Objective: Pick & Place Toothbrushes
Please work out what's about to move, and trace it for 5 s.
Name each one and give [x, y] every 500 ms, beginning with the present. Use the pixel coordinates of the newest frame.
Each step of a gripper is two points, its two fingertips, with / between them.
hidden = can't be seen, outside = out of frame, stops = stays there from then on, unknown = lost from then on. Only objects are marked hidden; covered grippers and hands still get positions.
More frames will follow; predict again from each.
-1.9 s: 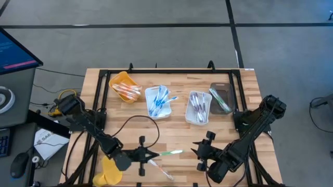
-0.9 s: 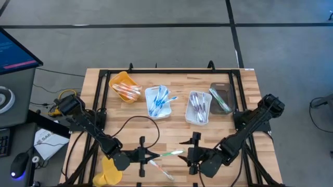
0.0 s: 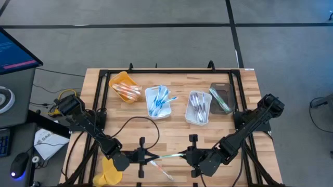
green and white toothbrush: [166, 156] [166, 158] [170, 158] [189, 144] [204, 132] [208, 127] [211, 121] [209, 105] [208, 92] [209, 92] [211, 92]
robot's left gripper: [160, 156]/[160, 156] [160, 159]/[159, 161] [160, 156]/[159, 164] [160, 156]/[159, 164] [160, 156]/[159, 164] [160, 156]/[159, 164] [159, 156]/[159, 165] [160, 156]/[159, 164] [158, 154]/[157, 162] stops
robot's right gripper: [178, 154]/[178, 153] [178, 153]/[178, 153] [180, 152]/[180, 152] [195, 142]/[195, 142] [212, 130]/[212, 130] [216, 125]/[216, 125] [222, 118]/[222, 118] [218, 105]/[218, 105] [218, 91]/[218, 91] [220, 88]/[220, 88] [220, 85]/[220, 85]

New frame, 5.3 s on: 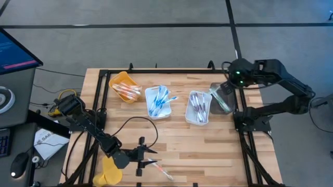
green and white toothbrush: [212, 92] [218, 92] [222, 93] [222, 97] [221, 99] stops
robot's right gripper: [226, 82]/[226, 82] [234, 92]/[234, 92] [237, 86]/[237, 86] [234, 86]/[234, 86] [230, 86]/[230, 86] [224, 84]/[224, 84] [224, 89]/[224, 89] [224, 92]/[224, 92] [219, 91]/[219, 91] [220, 93]/[221, 92] [219, 99]/[225, 96]

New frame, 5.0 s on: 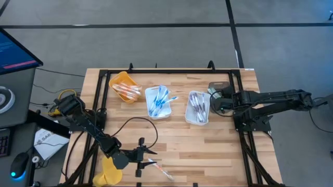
orange and white toothbrush: [161, 169] [161, 169] [161, 169] [161, 169] [161, 169] [161, 169] [161, 167] [159, 163] [141, 126] [131, 102] [126, 91]
robot's left gripper: [157, 155]/[157, 162] [157, 155]/[157, 162] [159, 166]/[157, 174] [160, 166]/[158, 174] [161, 167]/[158, 173] [157, 160]/[155, 166] [155, 161]/[154, 164] [155, 160]/[154, 162] [144, 129]/[144, 130] [129, 94]/[129, 94] [121, 87]/[121, 87]
robot's right gripper: [219, 99]/[225, 96] [215, 103]/[221, 99] [211, 118]/[213, 112] [215, 139]/[217, 132] [209, 138]/[212, 131] [207, 136]/[209, 129] [206, 135]/[208, 129] [205, 136]/[208, 130] [201, 146]/[204, 140] [198, 151]/[200, 145] [198, 152]/[200, 146]

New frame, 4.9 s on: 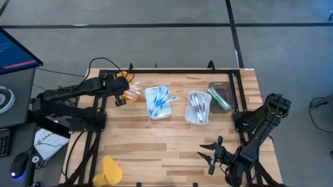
robot's left gripper: [122, 88]/[122, 88] [117, 89]/[117, 89] [118, 91]/[118, 91] [118, 89]/[118, 89] [124, 90]/[124, 90] [122, 88]/[122, 88] [123, 87]/[123, 87] [123, 86]/[126, 87] [124, 83]/[127, 85] [125, 90]/[126, 91] [133, 95]/[133, 95]
robot's right gripper: [198, 152]/[200, 146] [197, 152]/[200, 146] [197, 151]/[199, 145] [196, 151]/[199, 145] [196, 151]/[199, 145] [196, 152]/[199, 146] [196, 152]/[198, 146] [196, 153]/[198, 146] [196, 154]/[198, 148] [194, 143]/[195, 141] [209, 123]/[209, 123]

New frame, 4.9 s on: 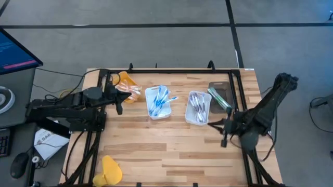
robot's left gripper: [131, 93]/[131, 93] [138, 103]/[138, 103] [138, 106]/[138, 106] [136, 108]/[136, 108] [130, 110]/[130, 110] [128, 114]/[128, 114] [132, 113]/[132, 113] [132, 112]/[132, 113] stops

